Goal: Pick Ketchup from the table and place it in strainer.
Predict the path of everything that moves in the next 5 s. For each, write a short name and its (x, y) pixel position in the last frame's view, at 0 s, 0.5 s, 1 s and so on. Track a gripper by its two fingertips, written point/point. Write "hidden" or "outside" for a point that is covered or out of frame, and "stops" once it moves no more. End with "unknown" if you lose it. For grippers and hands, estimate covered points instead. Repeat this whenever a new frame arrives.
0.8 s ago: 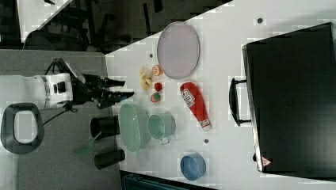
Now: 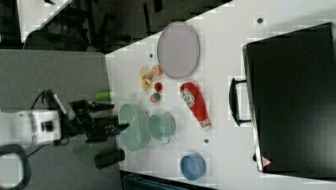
red ketchup bottle: (195, 104) (195, 104) (195, 104) (195, 104) (193, 103) (181, 101) (143, 102) (116, 106) (116, 117) (117, 127) (129, 128)
black robot gripper: (114, 106)/(129, 125) (151, 103)/(161, 113) (181, 101)/(188, 104) (191, 101)/(198, 104) (195, 101)/(202, 103) (187, 101)/(192, 102) (150, 103)/(154, 104) (124, 107)/(127, 108) (124, 118)/(127, 119) (123, 129)/(126, 130) (127, 129)/(129, 131)

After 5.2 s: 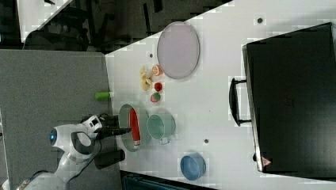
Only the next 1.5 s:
black robot gripper: (128, 129)/(131, 130) (101, 118)/(107, 126) (96, 106)/(101, 124) (97, 100)/(101, 123)

